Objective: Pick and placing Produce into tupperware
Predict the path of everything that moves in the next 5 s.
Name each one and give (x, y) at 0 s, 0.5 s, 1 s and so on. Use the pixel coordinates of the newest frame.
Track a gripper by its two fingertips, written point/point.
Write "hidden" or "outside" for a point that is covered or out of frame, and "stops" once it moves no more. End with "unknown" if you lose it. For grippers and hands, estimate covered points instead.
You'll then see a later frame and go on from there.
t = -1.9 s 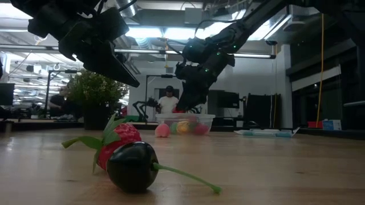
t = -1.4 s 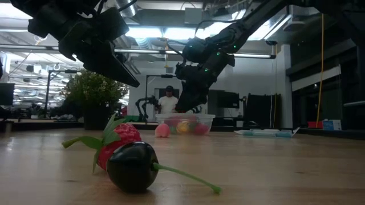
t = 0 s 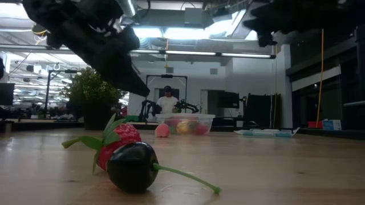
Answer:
pink toy peach: (163, 130) (163, 130) (165, 130) (168, 130) (169, 129) (172, 113) (182, 57) (182, 28) (180, 38) (180, 51) (177, 61)
robot's left gripper: (148, 95)/(148, 92) (153, 117)/(151, 118) (163, 128)/(161, 131) (169, 128)/(167, 130) (170, 136)/(168, 137) (174, 123)/(172, 123) (186, 62)/(184, 60) (185, 17)/(181, 13) (189, 39)/(188, 37) (186, 55)/(187, 54) (183, 61)/(184, 60)
robot's right gripper: (249, 15)/(241, 25) (278, 15)/(266, 27) (282, 19)/(270, 33) (283, 21)/(270, 35) (283, 21)/(270, 35) (282, 30)/(270, 43) stops

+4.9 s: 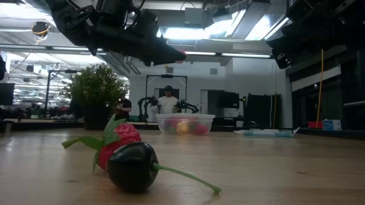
pink toy peach: (179, 56) (170, 81) (171, 91) (172, 101) (171, 103) (170, 110) (168, 120) stops
robot's left gripper: (184, 59)/(185, 58) (173, 85)/(174, 85) (173, 101)/(174, 101) (171, 111)/(172, 111) (166, 113)/(166, 114) (165, 111)/(167, 114) (161, 99)/(163, 101) (173, 69)/(173, 65) (141, 49)/(138, 41) (120, 42)/(110, 29) (118, 35)/(106, 17)
robot's right gripper: (282, 31)/(270, 43) (280, 33)/(268, 45) (278, 34)/(267, 45) (278, 34)/(267, 45) (278, 34)/(267, 45) (279, 34)/(267, 45) (279, 34)/(267, 46) (279, 44)/(267, 54) (266, 36)/(255, 49) outside/(223, 10) (238, 7)/(223, 23)

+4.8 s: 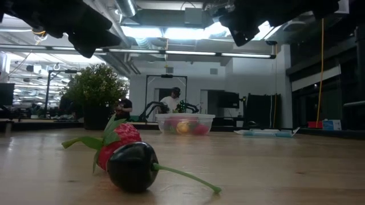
red strawberry with green leaves: (117, 146) (117, 146) (117, 146) (117, 146) (117, 146) (117, 146) (117, 146) (120, 146) (131, 147) (142, 149) (146, 149)
robot's left gripper: (120, 41)/(111, 27) (109, 20)/outside (110, 60)/(91, 47) (96, 110)/(77, 104) (81, 113)/(56, 100) (78, 91)/(46, 66) (104, 97)/(82, 90) (94, 139)/(69, 142) (101, 141)/(79, 143) (98, 165)/(85, 171) (100, 164)/(90, 168)
robot's right gripper: (236, 5)/(222, 21) (239, 8)/(224, 25) (240, 10)/(225, 27) (244, 21)/(229, 36) (246, 24)/(231, 39) (245, 24)/(231, 39) (247, 25)/(233, 41) (252, 33)/(237, 49) (252, 34)/(237, 49) (253, 35)/(238, 50) (254, 37)/(239, 52)

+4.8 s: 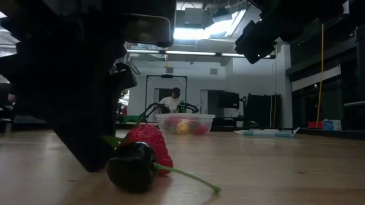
red strawberry with green leaves: (144, 149) (149, 149) (153, 149) (147, 70) (146, 41) (162, 55) (180, 71) (193, 69) (197, 68) (198, 69) (200, 71)
robot's left gripper: (99, 164)/(89, 168) (102, 164)/(93, 167) (96, 165)/(96, 166) (113, 80)/(113, 80) (123, 57)/(122, 57) (138, 75)/(138, 75) (162, 87)/(162, 87) (179, 82)/(179, 82) (183, 83)/(183, 83) stops
robot's right gripper: (253, 36)/(239, 51) (255, 39)/(240, 53) (256, 40)/(241, 54) (256, 40)/(241, 54) (262, 35)/(246, 51) (255, 24)/(238, 41) (224, 61)/(215, 72) (209, 53)/(201, 65) (193, 72)/(187, 79) (192, 76)/(188, 79) (195, 79)/(191, 82)

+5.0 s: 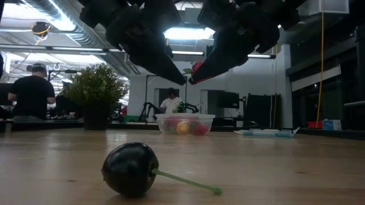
red strawberry with green leaves: (200, 71) (205, 74) (220, 58) (232, 46) (235, 51) (237, 57) (236, 63) (219, 69) (202, 75) (200, 94) (198, 110)
robot's left gripper: (182, 83)/(181, 82) (168, 95)/(164, 95) (156, 89)/(152, 88) (138, 73)/(134, 70) (132, 75)/(129, 73) stops
robot's right gripper: (195, 79)/(191, 82) (199, 81)/(195, 85) (212, 60)/(208, 65) (230, 46)/(224, 52) (236, 46)/(231, 52) (228, 62)/(229, 65) (228, 65)/(231, 68) (216, 80)/(218, 81) (198, 81)/(199, 83) (192, 100)/(194, 101) (194, 113)/(196, 114)

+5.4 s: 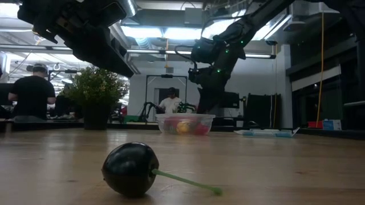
red strawberry with green leaves: (201, 114) (200, 116) (199, 119) stops
robot's left gripper: (131, 75)/(130, 74) (131, 75)/(129, 74) (131, 75)/(130, 74) (131, 75)/(130, 74) (132, 75)/(131, 74) (132, 75)/(131, 75) (132, 74)/(132, 74) (141, 60)/(140, 59) (133, 58)/(133, 58) (141, 61)/(140, 59) (145, 25)/(135, 11)
robot's right gripper: (198, 115)/(201, 116) (198, 115)/(201, 116) (193, 113)/(197, 115) (195, 113)/(199, 115) (192, 105)/(195, 107) (190, 77)/(192, 80) (209, 51)/(208, 58) (256, 17)/(247, 27) (280, 24)/(266, 38) (296, 22)/(278, 39) (300, 12)/(280, 30)

